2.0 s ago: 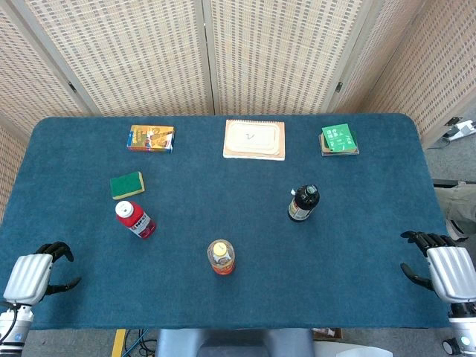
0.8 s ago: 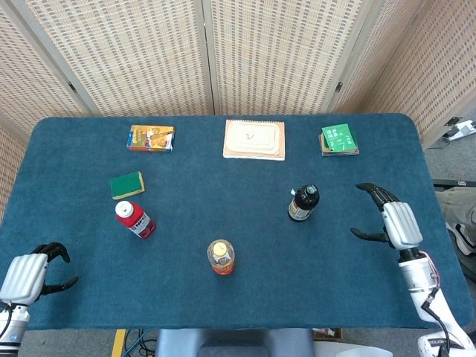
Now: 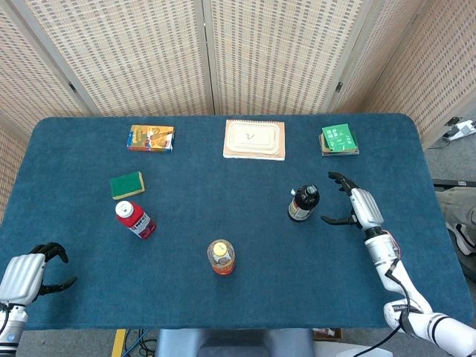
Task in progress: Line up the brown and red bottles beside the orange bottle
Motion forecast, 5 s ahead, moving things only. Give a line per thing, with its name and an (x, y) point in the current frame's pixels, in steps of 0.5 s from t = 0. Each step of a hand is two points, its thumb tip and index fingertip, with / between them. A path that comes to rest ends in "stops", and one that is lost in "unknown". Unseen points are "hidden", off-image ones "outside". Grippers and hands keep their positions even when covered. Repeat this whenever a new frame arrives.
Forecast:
dark brown bottle: (303, 203) (303, 203) (303, 203) (303, 204) (292, 211) (277, 234) (271, 247) (270, 253) (270, 258) stops
left robot hand: (77, 277)/(68, 262) (75, 277)/(66, 261) (74, 277)/(65, 260) (74, 276)/(65, 260) (74, 277)/(64, 260) (69, 274)/(59, 259) stops
right robot hand: (321, 217)/(329, 173) (310, 216)/(315, 175) (303, 217)/(306, 179) (300, 216)/(304, 185) (290, 225)/(292, 193) (277, 248)/(274, 216) (272, 262)/(267, 229) (272, 268)/(266, 234) (273, 273)/(265, 239) (275, 275)/(260, 233) (276, 279)/(258, 232)

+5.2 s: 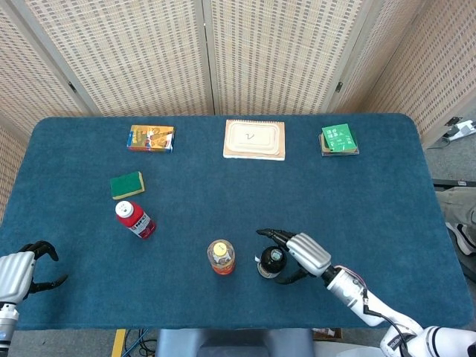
left robot hand: (68, 275)/(58, 260) (71, 275)/(61, 260) (84, 268)/(76, 240) (102, 255)/(91, 215) (117, 239)/(99, 198) (127, 230)/(111, 191) (135, 229)/(122, 193) (141, 230)/(132, 197) (146, 230)/(139, 200) (142, 229)/(135, 204) (139, 239)/(134, 213)
right robot hand: (276, 281)/(257, 231) (295, 277)/(274, 227) (336, 271)/(322, 221) (360, 276)/(352, 225) (366, 280)/(361, 228) (368, 279)/(364, 227) (369, 278)/(366, 226) (370, 278)/(367, 225) (371, 278)/(368, 225) stops

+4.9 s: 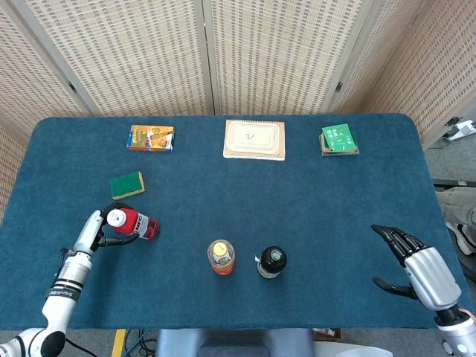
red bottle with white cap: (132, 223) (133, 240) (145, 251) (160, 256) (169, 258) (174, 259) (177, 257) stops
left robot hand: (138, 234)/(133, 208) (139, 252)/(136, 224) (150, 264)/(147, 235) (164, 270)/(163, 240) (173, 272)/(172, 242) (178, 273)/(178, 244) (182, 271)/(181, 242) (183, 272)/(182, 242) (180, 274)/(178, 226) (164, 278)/(161, 227) (144, 282)/(141, 231)
right robot hand: (373, 279)/(371, 225) (375, 280)/(374, 226) (378, 280)/(378, 227) (380, 281)/(380, 227) (380, 281)/(381, 227) (381, 280)/(382, 227) (382, 280)/(382, 227) (381, 280)/(382, 227) (382, 280)/(383, 226) (385, 277)/(386, 224) (389, 274)/(388, 222)

